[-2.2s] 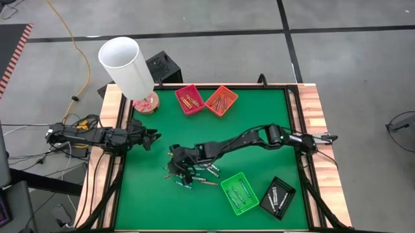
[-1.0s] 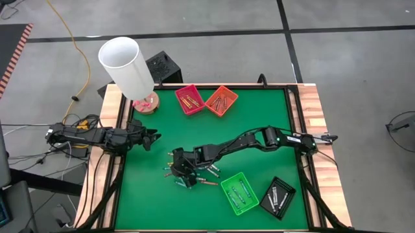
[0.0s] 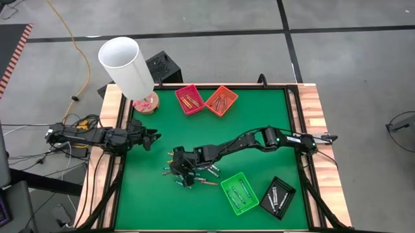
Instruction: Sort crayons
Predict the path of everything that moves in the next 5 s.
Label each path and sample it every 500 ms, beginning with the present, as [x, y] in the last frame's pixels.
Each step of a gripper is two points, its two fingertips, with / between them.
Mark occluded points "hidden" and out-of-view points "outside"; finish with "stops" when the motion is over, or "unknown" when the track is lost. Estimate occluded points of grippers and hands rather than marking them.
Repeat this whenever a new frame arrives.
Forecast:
brown crayon: [171, 173] [167, 159] [176, 148] hidden hidden hidden hidden hidden hidden hidden hidden
robot's right gripper: [173, 171]/[173, 171] [170, 158]/[170, 158] [183, 138]/[183, 138] [190, 131]/[190, 130] [208, 106]/[208, 106] [222, 98]/[222, 98] [224, 102]/[224, 102] [223, 105]/[224, 104] [221, 104]/[223, 103] [212, 100]/[214, 98] [209, 126]/[211, 123]

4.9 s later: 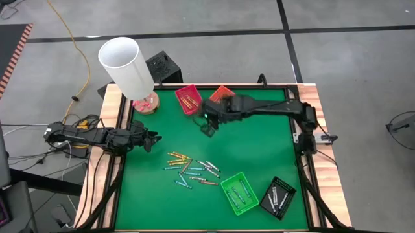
brown crayon: [209, 183] [209, 183] hidden hidden hidden hidden hidden hidden hidden hidden [219, 96]
robot's right gripper: [209, 118]/[211, 115] [204, 159]/[205, 155] [207, 186]/[207, 183] [208, 187]/[208, 184] [211, 186]/[211, 183] [210, 184]/[210, 183] [211, 185]/[211, 184] [207, 177]/[207, 177] [205, 145]/[205, 145] [217, 104]/[217, 103] [220, 95]/[220, 95]

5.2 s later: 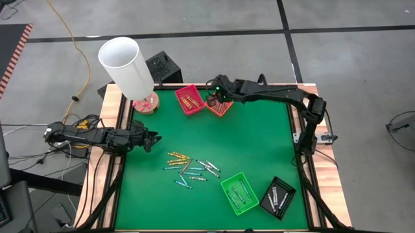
robot's right gripper: [217, 94]/[217, 94] [222, 95]/[222, 95] [222, 97]/[222, 97] [222, 96]/[222, 96] [220, 99]/[220, 99] [220, 99]/[221, 99] [214, 101]/[216, 100] [188, 132]/[188, 129] [180, 149]/[180, 147] [177, 162]/[176, 159] [181, 167]/[179, 165]

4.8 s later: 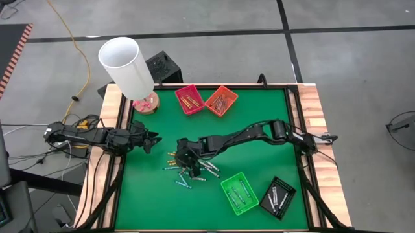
robot's right gripper: [179, 165]/[178, 162] [183, 169]/[181, 167] [183, 168]/[182, 166] [183, 168]/[181, 166] [184, 168]/[182, 166] [184, 166]/[183, 163] [184, 165]/[183, 163] [182, 164]/[181, 162] [190, 170]/[186, 165] stops

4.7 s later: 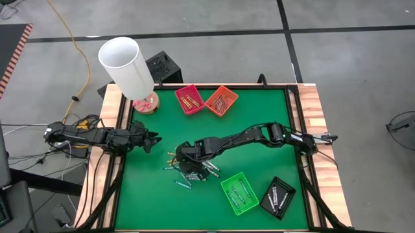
white crayon: [213, 166] [213, 166] [213, 166] [213, 166] [214, 164] [216, 161] stops
robot's right gripper: [189, 169]/[186, 163] [190, 169]/[186, 164] [190, 169]/[186, 164] [191, 169]/[188, 165] [190, 167]/[190, 167] [186, 162]/[186, 162] [187, 143]/[187, 143] [197, 122]/[197, 122] [217, 106]/[217, 106] [221, 89]/[221, 89] [219, 90]/[219, 90]

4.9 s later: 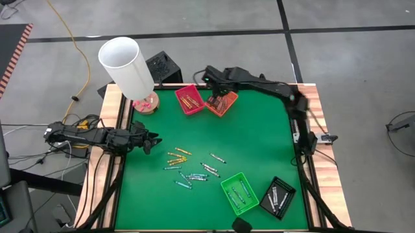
brown crayon: hidden [220, 93] [219, 98] [219, 100] [219, 101] hidden [221, 104] stops
robot's right gripper: [218, 90]/[218, 90] [218, 89]/[218, 89] [219, 97]/[219, 97] [220, 97]/[220, 97] [220, 98]/[221, 97] [207, 103]/[208, 102] [197, 137]/[197, 135] [201, 157]/[201, 155] [210, 157]/[211, 155] [197, 149]/[198, 146] [189, 145]/[190, 143]

